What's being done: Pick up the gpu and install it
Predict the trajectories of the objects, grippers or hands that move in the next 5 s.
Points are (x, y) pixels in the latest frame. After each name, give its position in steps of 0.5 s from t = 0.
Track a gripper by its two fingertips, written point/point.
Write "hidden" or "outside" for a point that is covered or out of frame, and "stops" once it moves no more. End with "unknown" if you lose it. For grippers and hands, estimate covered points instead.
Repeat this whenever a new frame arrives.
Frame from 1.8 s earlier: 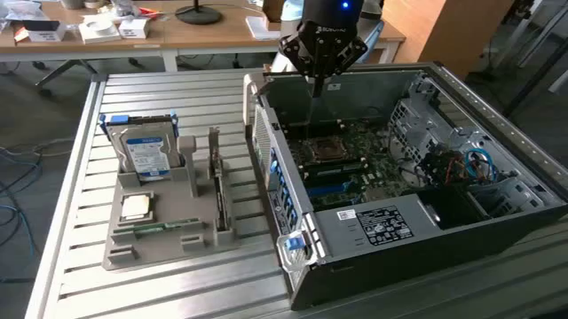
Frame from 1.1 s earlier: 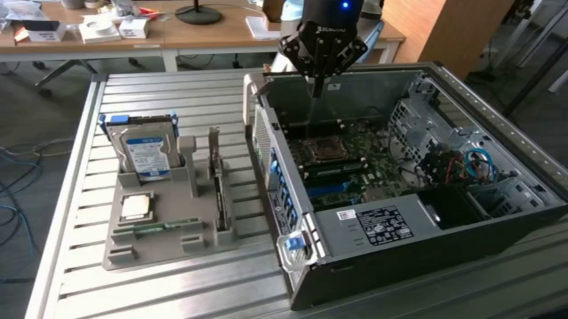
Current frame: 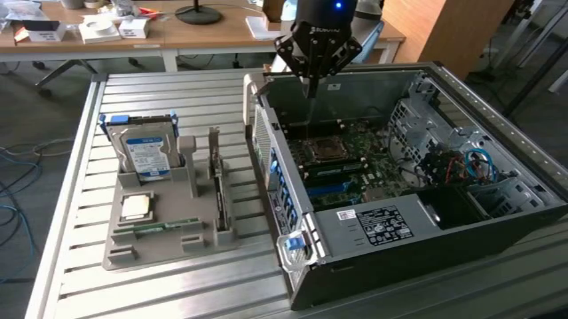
gripper: (310, 93)/(309, 93) (303, 94)/(302, 94) (294, 95)/(294, 95) (286, 97)/(286, 97) (279, 98)/(278, 98) (272, 99)/(272, 99) (266, 100)/(266, 100) (262, 101)/(261, 101) (257, 102)/(257, 102) (251, 103)/(250, 103) (244, 104)/(243, 104)

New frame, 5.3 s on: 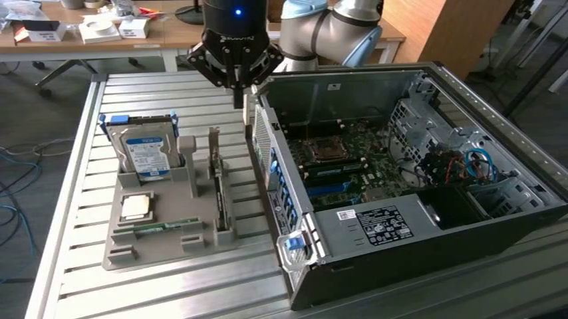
gripper: (239, 105)/(238, 105) (233, 106)/(232, 106) (226, 108)/(226, 108) (219, 109)/(219, 109) (215, 110)/(215, 110) (215, 111)/(214, 111) (216, 114)/(215, 114) (217, 120)/(216, 120) (217, 125)/(216, 125) (216, 130)/(216, 131) (215, 135)/(214, 135)

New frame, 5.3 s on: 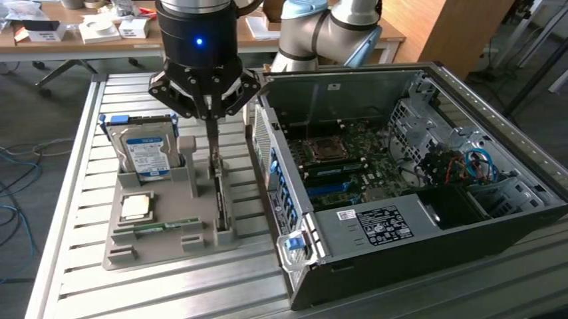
gripper: (214, 136)/(214, 136) (214, 137)/(214, 137) (214, 137)/(214, 137) (214, 137)/(214, 137) (220, 137)/(208, 138) (225, 136)/(202, 138) (225, 137)/(202, 139) (226, 141)/(203, 143) (226, 146)/(204, 148) (226, 150)/(204, 152) (227, 154)/(205, 156)

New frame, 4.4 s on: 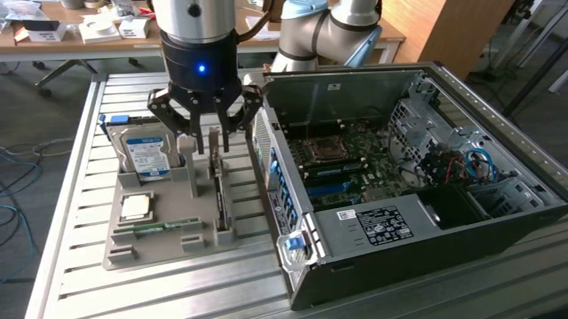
gripper: (226, 149)/(204, 151) (227, 153)/(205, 155) (227, 157)/(206, 159) (227, 161)/(206, 163) (228, 165)/(207, 167) (228, 166)/(207, 168) (228, 168)/(208, 170) (228, 171)/(208, 174) (229, 175)/(209, 177) stops

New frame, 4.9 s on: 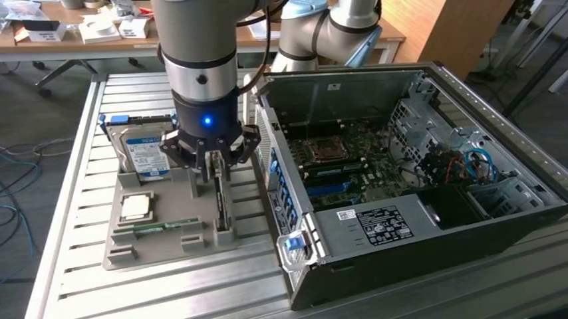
gripper: (229, 177)/(209, 179) (230, 178)/(210, 180) (230, 181)/(211, 184) (230, 185)/(211, 187) (231, 188)/(212, 190) stops

